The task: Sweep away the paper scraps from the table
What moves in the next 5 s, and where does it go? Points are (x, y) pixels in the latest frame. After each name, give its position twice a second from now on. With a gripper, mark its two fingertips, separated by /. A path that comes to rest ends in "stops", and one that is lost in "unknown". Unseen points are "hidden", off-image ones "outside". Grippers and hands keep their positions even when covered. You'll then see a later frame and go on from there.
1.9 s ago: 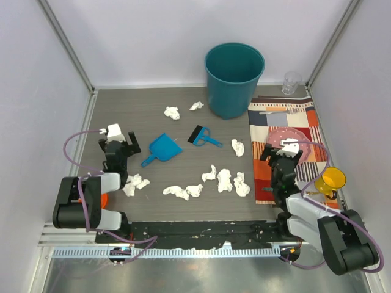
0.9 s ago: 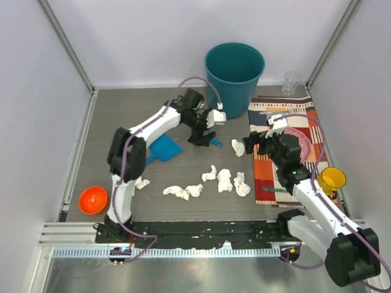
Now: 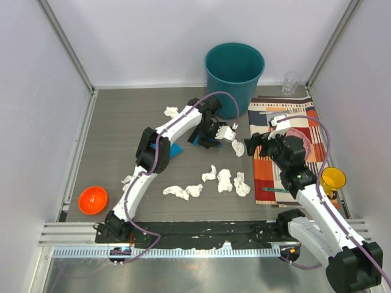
blue hand brush: (203, 137) (203, 139) (205, 138) (205, 136) (206, 135) (211, 136) (198, 148) (186, 165) (185, 168) (172, 169) (161, 172)
blue dustpan: (164, 149) (164, 149) (164, 149) (164, 149) (164, 149) (164, 149) (164, 149) (164, 149) (165, 149) (157, 138) (143, 130)
robot's left gripper: (214, 138)/(209, 149) (211, 144)/(211, 144) (212, 137)/(212, 138) (213, 130)/(213, 131) (214, 131)/(214, 132) (210, 124)/(214, 138) (149, 130)/(161, 140) (143, 156)/(156, 164) (147, 161)/(154, 166) (145, 156)/(146, 157) (110, 138)/(111, 138)
robot's right gripper: (246, 140)/(264, 135) (247, 139)/(266, 135) (242, 124)/(260, 128) (221, 125)/(229, 131) (215, 125)/(219, 128) (218, 128)/(219, 128) (211, 135)/(212, 134) (195, 158)/(196, 158) (196, 159)/(196, 158) (189, 159)/(190, 159) (138, 175)/(139, 174)

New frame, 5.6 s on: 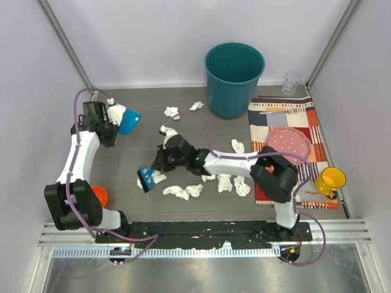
blue hand brush: (148, 176) (167, 160) (173, 150) (169, 161) (169, 156) (171, 144) (206, 101) (233, 51) (225, 71) (224, 81) (220, 93)
blue dustpan: (125, 123) (139, 145) (140, 168) (145, 174) (149, 169) (153, 159) (154, 153) (154, 151) (153, 140) (153, 140) (152, 125)
teal waste bin: (234, 79) (234, 79) (234, 79) (234, 79) (234, 79) (234, 79) (234, 79) (234, 79) (234, 79) (232, 83) (229, 94)
large crumpled paper scrap: (152, 178) (172, 168) (168, 170) (159, 174) (155, 169) (154, 160) (154, 156) (154, 154) (152, 144) (152, 144) (150, 130)
robot's left gripper: (111, 141)/(113, 142) (122, 159)/(123, 161) (113, 180)/(114, 182) (120, 183)/(121, 185) (128, 182)/(129, 183) (136, 172)/(137, 173) (137, 168)/(138, 169) (136, 165)/(137, 167) (135, 157)/(136, 159) (134, 157)/(135, 159) (132, 143)/(133, 145)
robot's right gripper: (154, 166)/(155, 166) (172, 151)/(173, 150) (193, 141)/(194, 140) (180, 152)/(181, 152) (159, 155)/(161, 155) (175, 137)/(176, 136) (206, 103)/(207, 102) (239, 37)/(241, 37) (226, 73)/(227, 73) (223, 82)/(224, 81) (221, 91)/(222, 91)

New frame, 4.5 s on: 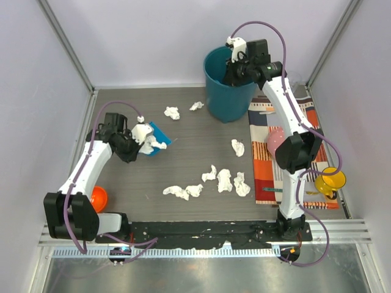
blue hand brush: (224, 81) (220, 93) (199, 114) (212, 104) (239, 80) (256, 80) (229, 91) (163, 179) (168, 190) (180, 181) (212, 183)
blue dustpan: (153, 140) (152, 125) (153, 114) (165, 90) (189, 73) (202, 76) (165, 58) (127, 141) (136, 171) (150, 185) (155, 192)
teal waste bin: (232, 83) (229, 94) (213, 113) (210, 115) stops
large crumpled paper scrap: (152, 144) (150, 130) (151, 120) (163, 97) (183, 81) hidden hidden hidden hidden hidden hidden
robot's left gripper: (134, 157)/(135, 159) (132, 143)/(133, 145) (132, 132)/(133, 134) (142, 107)/(144, 109) (171, 91)/(172, 93) (182, 87)/(182, 89) (137, 82)/(139, 84) (105, 157)/(107, 159) (114, 181)/(115, 183) (127, 187)/(128, 189) (134, 192)/(134, 194)
robot's right gripper: (223, 82)/(224, 81) (221, 92)/(222, 91) (200, 110)/(201, 110) (212, 95)/(213, 94) (247, 75)/(249, 75) (266, 74)/(268, 73) (243, 87)/(244, 86) (170, 168)/(171, 167) (173, 179)/(174, 178) (186, 171)/(187, 170) (215, 175)/(217, 175)

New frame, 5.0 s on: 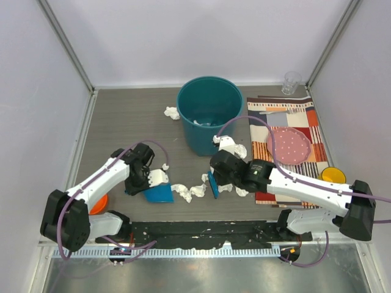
blue hand brush: (213, 183) (191, 185) (179, 186) (179, 177) (191, 162) (202, 173) (194, 188) (193, 181) (205, 164) (209, 162) (209, 169)
blue dustpan: (155, 192) (156, 194) (161, 195) (166, 194) (172, 189) (169, 187) (172, 192) (171, 183) (169, 165) (161, 131) (160, 79)
long crumpled paper scrap: (181, 192) (175, 199) (171, 203) (174, 200) (179, 194) (176, 193) (176, 198) (172, 188) (169, 171) (162, 138) (159, 85)
crumpled paper scrap: (198, 190) (183, 195) (170, 197) (181, 191) (194, 184) (193, 186) (185, 190) (173, 182) (167, 162) (157, 128) (153, 76)
small bent paper scrap: (208, 175) (187, 178) (176, 178) (177, 168) (179, 165) stops
robot's left gripper: (134, 192)/(134, 194) (134, 194)/(134, 196) (139, 196)/(139, 198) (146, 197)/(146, 199) (152, 194)/(152, 196) (148, 190)/(148, 192) (151, 195)/(151, 197) (157, 193)/(157, 195) (156, 183)/(156, 185) (138, 151)/(140, 152) (140, 99)/(142, 101)
robot's right gripper: (215, 175)/(216, 175) (195, 176)/(196, 175) (182, 175)/(183, 175) (179, 165)/(181, 165) (197, 151)/(198, 150) (206, 166)/(207, 166) (195, 177)/(196, 177) (192, 172)/(194, 172) (210, 153)/(212, 153) (214, 155)/(216, 155) (213, 161)/(215, 160)

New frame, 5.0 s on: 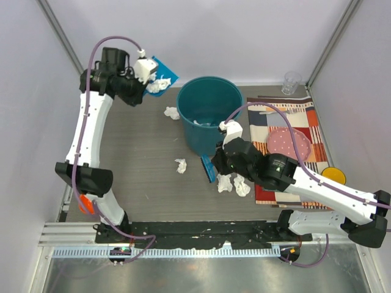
blue hand brush: (209, 168) (207, 170) (216, 167) (248, 147) (248, 145) (230, 162) (224, 161) (221, 166) (200, 165) (191, 164) (193, 157)
blue dustpan: (158, 79) (194, 82) (197, 79) (157, 93) (147, 141) (155, 168) (158, 174) (166, 173) (169, 173) (170, 167) (163, 151)
long crumpled paper scrap: (159, 85) hidden hidden (216, 123) stops
small bent paper scrap: (181, 165) (181, 165) (181, 165) (181, 165) (181, 165) (181, 165) (181, 165) (184, 165) (183, 165) (175, 162) (162, 148)
crumpled paper scrap: hidden hidden hidden (239, 150) (235, 152) (213, 161) (202, 166) (201, 167) (190, 165) (181, 162) (168, 149)
crumpled paper scrap: (224, 181) (224, 181) (224, 181) (224, 181) (224, 181) (222, 183) (210, 198) stops
robot's left gripper: (140, 100)/(142, 101) (170, 93)/(171, 96) (172, 83)/(172, 85) (122, 89)/(124, 91) (125, 156)/(127, 157) (136, 179)/(137, 181) (138, 180)/(138, 182) (145, 173)/(146, 175) (149, 174)/(149, 176) (150, 174)/(151, 176) (147, 168)/(148, 169)
robot's right gripper: (213, 161)/(215, 160) (212, 162)/(213, 162) (219, 161)/(221, 160) (262, 137)/(263, 136) (248, 135)/(249, 135) (230, 158)/(231, 158) (226, 153)/(228, 153) (223, 161)/(224, 160) (199, 160)/(200, 159) (183, 160)/(184, 159) (197, 149)/(198, 149)

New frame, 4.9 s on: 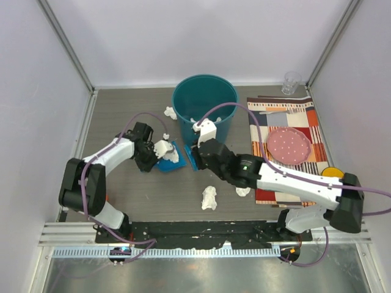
blue hand brush: (192, 157) (198, 156) (201, 164) (201, 165) (201, 165) (197, 168) (191, 164) hidden (255, 187) (223, 188) (197, 188)
blue dustpan: (168, 158) (147, 130) (140, 85) (182, 81) (195, 82) (185, 72) (139, 85) (162, 167) (178, 197) (182, 200) (177, 193)
small bent paper scrap: (168, 155) (145, 128) (138, 87) hidden hidden hidden hidden hidden hidden hidden hidden
crumpled paper scrap: (173, 156) (150, 128) (142, 87) hidden hidden hidden hidden hidden hidden hidden hidden
crumpled paper scrap: (209, 198) (209, 198) (209, 198) (209, 198) (209, 198) (209, 198) (209, 198) (209, 198) (209, 198) (204, 201) (183, 198)
crumpled paper scrap: (241, 185) (241, 185) (241, 185) (241, 185) (241, 185) (241, 185) (241, 185) (241, 185) (241, 185) (212, 185) (187, 180)
robot's left gripper: (149, 169)/(150, 170) (130, 151)/(132, 152) (124, 106)/(126, 107) (162, 95)/(164, 97) (171, 86)/(171, 88) (163, 79)/(163, 81) (113, 108)/(114, 110) (137, 176)/(137, 179) (158, 194)/(158, 196) (160, 196)/(160, 198) (156, 194)/(156, 196)
robot's right gripper: (193, 152)/(195, 152) (201, 150)/(203, 150) (202, 159)/(203, 159) (204, 160)/(205, 160) (203, 161)/(204, 160) (200, 163)/(201, 163) (193, 159)/(195, 158) (242, 167)/(244, 167) (256, 172)/(258, 172) (224, 178)/(225, 178) (194, 178)/(196, 178)

